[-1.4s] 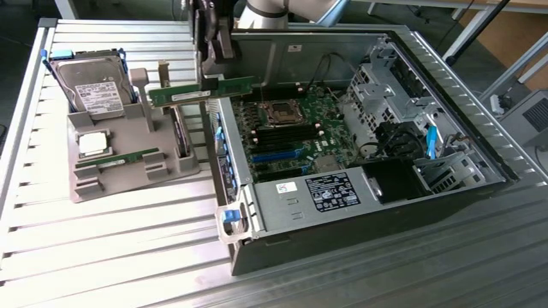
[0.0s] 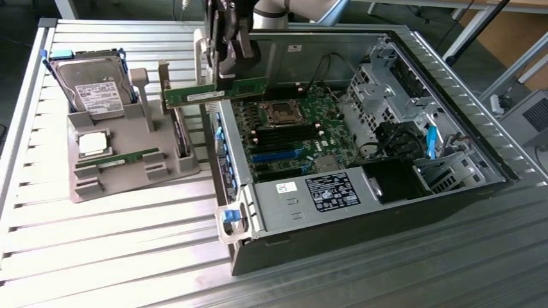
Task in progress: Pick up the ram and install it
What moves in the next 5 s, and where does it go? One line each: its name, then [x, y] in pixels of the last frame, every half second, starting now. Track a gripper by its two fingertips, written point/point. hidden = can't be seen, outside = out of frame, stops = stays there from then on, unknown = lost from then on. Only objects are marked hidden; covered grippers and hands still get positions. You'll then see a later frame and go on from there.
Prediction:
green RAM stick: [217, 92] [221, 92] [226, 92] [230, 92] [235, 92] [240, 92] [245, 92] [251, 92] [257, 92] [262, 92] [270, 92]
black robot gripper: [224, 89]/[223, 86] [229, 89]/[228, 86] [234, 89]/[233, 86] [239, 89]/[238, 86] [244, 89]/[243, 86] [249, 89]/[248, 86] [254, 89]/[253, 86] [260, 89]/[259, 86] [266, 89]/[265, 86] [273, 89]/[271, 86] [279, 89]/[277, 86]

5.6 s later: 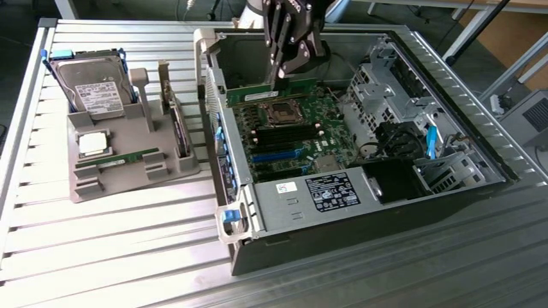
green RAM stick: [271, 93] [280, 93] [286, 93] [290, 93] [293, 93] [297, 93] [301, 93] [305, 93] [309, 93] [312, 93] [315, 93]
black robot gripper: [282, 90]/[280, 86] [290, 89]/[289, 86] [297, 89]/[295, 86] [300, 89]/[298, 86] [304, 89]/[302, 86] [307, 89]/[305, 86] [311, 89]/[309, 86] [316, 89]/[314, 86] [319, 89]/[317, 86] [322, 89]/[321, 86] [326, 89]/[324, 86]

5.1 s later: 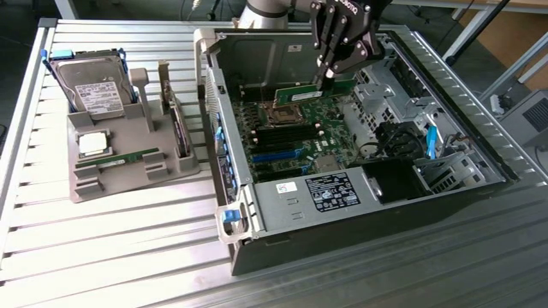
green RAM stick: [315, 93] [320, 93] [328, 93] [334, 92] [336, 89] [339, 86] [344, 83] [354, 82] stops
black robot gripper: [326, 89]/[325, 86] [331, 89]/[330, 86] [339, 89]/[337, 85] [345, 88]/[343, 85] [348, 85]/[346, 81] [350, 81]/[348, 78] [355, 78]/[353, 75] [365, 78]/[363, 74] stops

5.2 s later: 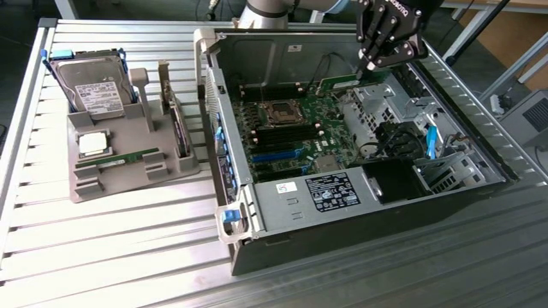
black robot gripper: [365, 79]/[363, 75] [365, 80]/[363, 76] [364, 81]/[362, 78] [363, 82]/[361, 79] [362, 83]/[360, 80] [360, 83]/[359, 79] [359, 82]/[357, 79] [357, 82]/[355, 79] stops

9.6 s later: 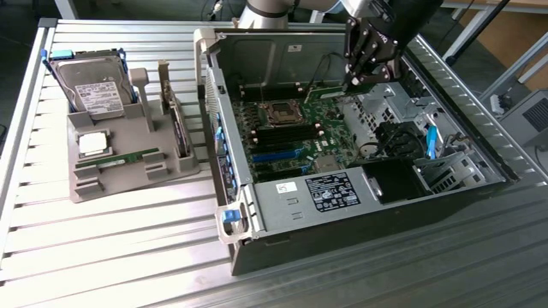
green RAM stick: [340, 92] [339, 93] [339, 95] [338, 96] [338, 97] [338, 98] [337, 99] [336, 100] stops
black robot gripper: [350, 91]/[348, 87] [350, 92]/[348, 88] [349, 93]/[347, 89] [348, 94]/[347, 91] [348, 95]/[346, 92] [347, 96]/[345, 93] [346, 97]/[345, 94] [346, 99]/[344, 95] stops

